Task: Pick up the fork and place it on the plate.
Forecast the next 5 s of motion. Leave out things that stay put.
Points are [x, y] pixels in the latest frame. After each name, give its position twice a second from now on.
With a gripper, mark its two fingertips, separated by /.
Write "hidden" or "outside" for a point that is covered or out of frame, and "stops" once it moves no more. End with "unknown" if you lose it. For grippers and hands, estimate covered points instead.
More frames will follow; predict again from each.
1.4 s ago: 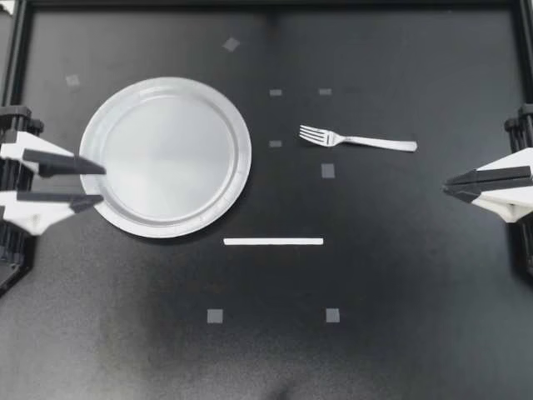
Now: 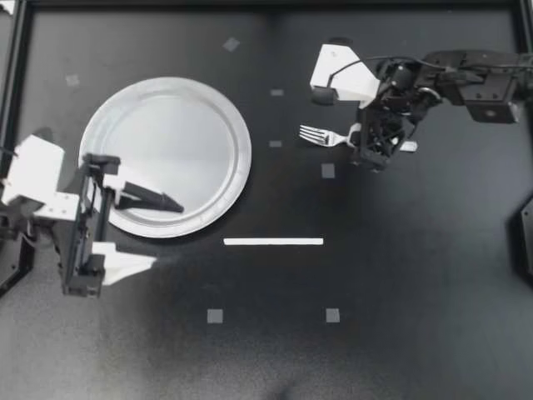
silver fork: [356, 140] [356, 141] [356, 142] [356, 143] [344, 123] [253, 124] [226, 146] [217, 160] [202, 160] [185, 158] [167, 155]
robot's left gripper: [179, 207]/[174, 261] [189, 223]/[182, 278] [188, 227]/[181, 281] [185, 233]/[177, 287] [184, 233]/[175, 287] [195, 181]/[198, 229] [217, 153]/[222, 210] [232, 165]/[235, 224] [232, 190]/[232, 198] [229, 194]/[230, 201] [159, 208]/[160, 212]
robot's right gripper: [356, 147]/[365, 117] [354, 154]/[363, 126] [350, 148]/[356, 129] [349, 147]/[355, 131] [353, 136]/[353, 135] [249, 108]/[249, 108] [234, 144]/[234, 143] [221, 152]/[221, 151] [223, 160]/[223, 159] [224, 192]/[226, 140] [290, 211]/[295, 138]

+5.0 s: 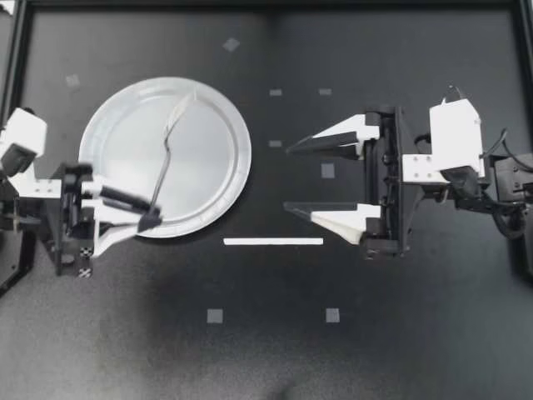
silver fork: [167, 155] [140, 250] [120, 251] [114, 241] [107, 245] [105, 249] [109, 251] stops
robot's left gripper: [159, 208]/[160, 212] [105, 297]/[107, 299] [77, 301]/[80, 303] [86, 279]/[88, 281] [73, 289]/[76, 291] [68, 295]/[71, 297] [70, 296]/[72, 298] [63, 291]/[77, 302] [82, 278]/[92, 293] [113, 190]/[105, 225] [138, 187]/[134, 228]
robot's right gripper: [290, 211]/[295, 138] [296, 216]/[301, 146] [293, 221]/[297, 154] [289, 226]/[294, 161] [289, 228]/[294, 162] [289, 228]/[294, 162] [289, 230]/[293, 165] [289, 231]/[293, 165] [290, 233]/[292, 167] [281, 241]/[281, 179] [280, 236]/[278, 208]

